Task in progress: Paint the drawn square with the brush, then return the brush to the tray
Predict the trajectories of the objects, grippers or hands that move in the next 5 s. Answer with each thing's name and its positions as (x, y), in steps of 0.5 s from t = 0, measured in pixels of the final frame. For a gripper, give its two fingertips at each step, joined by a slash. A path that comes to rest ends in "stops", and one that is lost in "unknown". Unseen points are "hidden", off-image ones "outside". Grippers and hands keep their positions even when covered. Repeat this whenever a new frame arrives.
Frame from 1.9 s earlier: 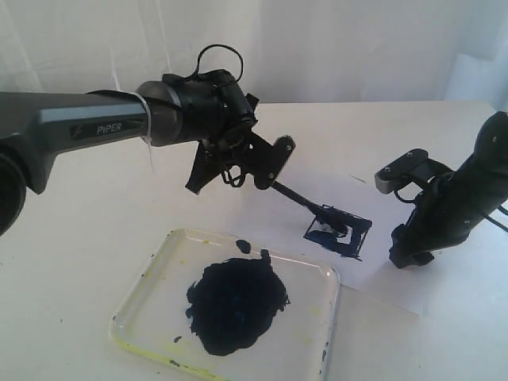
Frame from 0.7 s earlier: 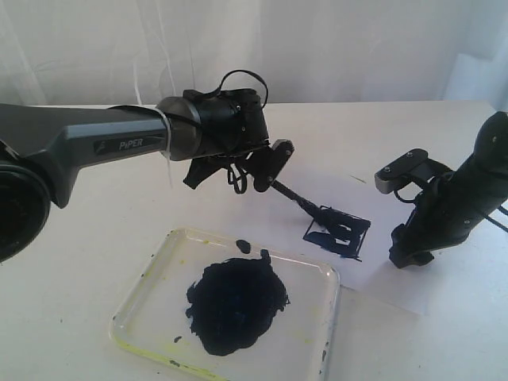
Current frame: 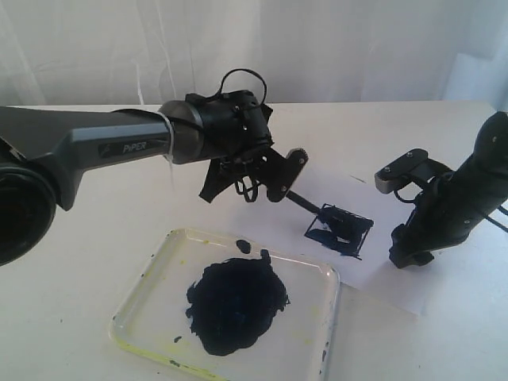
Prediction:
black paintbrush: (287, 194) (289, 194) (290, 192) (285, 186) (283, 179) (284, 180) (287, 196) (289, 196) (293, 188) (285, 188) (284, 182)
white paper with drawn square: (348, 234) (351, 232) (354, 229) (354, 229) (356, 228) (357, 227) (361, 225) (366, 223) (367, 222) stops
robot's left gripper: (244, 151)/(239, 161) (248, 154)/(243, 164) (246, 152)/(241, 162) (232, 139)/(227, 149) (229, 131)/(225, 142) (234, 140)/(229, 151) (246, 157)/(241, 167) (242, 158)/(238, 168) (254, 152)/(250, 162) (251, 157)/(247, 167) (246, 142)/(241, 152)

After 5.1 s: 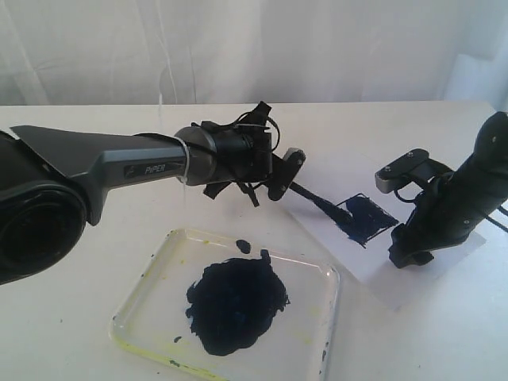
black paintbrush: (283, 180) (285, 175) (284, 170) (282, 164) (277, 157) (281, 157) (289, 160) (278, 165) (280, 159) (284, 155) (282, 160)
robot's left gripper: (244, 140)/(239, 150) (230, 135)/(226, 145) (245, 135)/(241, 145) (248, 128)/(244, 138) (248, 122)/(243, 132) (246, 122)/(242, 132) (254, 123)/(250, 133) (248, 130)/(243, 140) (250, 118)/(246, 128) (254, 126)/(250, 136) (252, 125)/(247, 135)
robot's right gripper: (394, 263)/(421, 238) (394, 263)/(421, 238) (394, 263)/(421, 238) (397, 264)/(415, 233) (397, 264)/(414, 231) (383, 269)/(403, 241) stops

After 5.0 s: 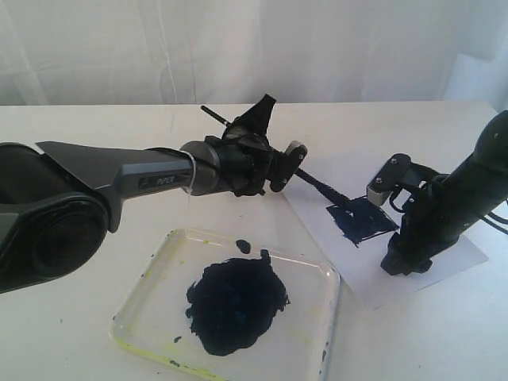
black paintbrush: (282, 160) (278, 161) (287, 165) (282, 166) (283, 169) (285, 167) (290, 166) (282, 173) (280, 169) (281, 173) (279, 152)
robot's left gripper: (252, 125)/(247, 135) (246, 123)/(241, 133) (261, 134)/(257, 144) (249, 130)/(245, 140) (263, 135)/(259, 145) (248, 128)/(244, 138) (264, 129)/(260, 140) (251, 144)/(247, 154) (251, 126)/(248, 136) (253, 142)/(249, 151) (245, 128)/(243, 138)

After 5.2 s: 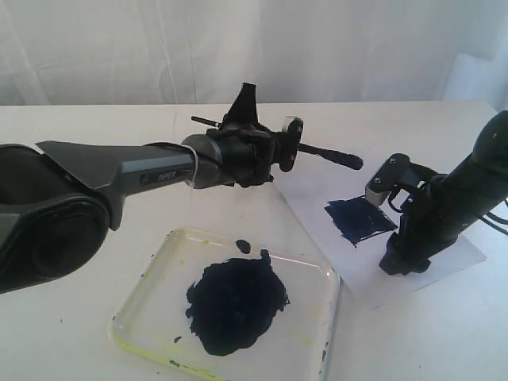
black paintbrush: (279, 142) (230, 166) (132, 251) (141, 248) (150, 242) (152, 247) (156, 251) stops
robot's left gripper: (242, 120)/(241, 131) (181, 138)/(179, 150) (93, 220)/(87, 233) (108, 222)/(101, 233) (123, 211)/(118, 223) (121, 214)/(115, 226) (129, 221)/(123, 232) (132, 209)/(117, 236) (125, 198)/(103, 238) (113, 158)/(103, 197) (43, 145)/(46, 148)
robot's right gripper: (383, 269)/(400, 238) (383, 269)/(400, 238) (382, 267)/(399, 237) (381, 269)/(398, 239) (381, 269)/(398, 238) (381, 267)/(399, 237) (381, 267)/(399, 236) (381, 267)/(399, 236) (379, 269)/(401, 234) (381, 226)/(412, 193) (400, 191)/(401, 191)

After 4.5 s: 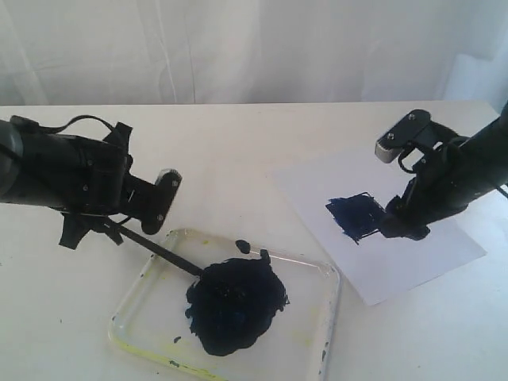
robot's left gripper: (116, 161)/(103, 202) (50, 142)/(52, 144) (10, 191)/(13, 191) outside outside outside outside outside outside outside outside
robot's right gripper: (381, 229)/(410, 196) (400, 191)/(402, 190) (432, 194)/(432, 194) (473, 213)/(473, 213) (504, 177)/(504, 177) outside outside outside outside outside outside

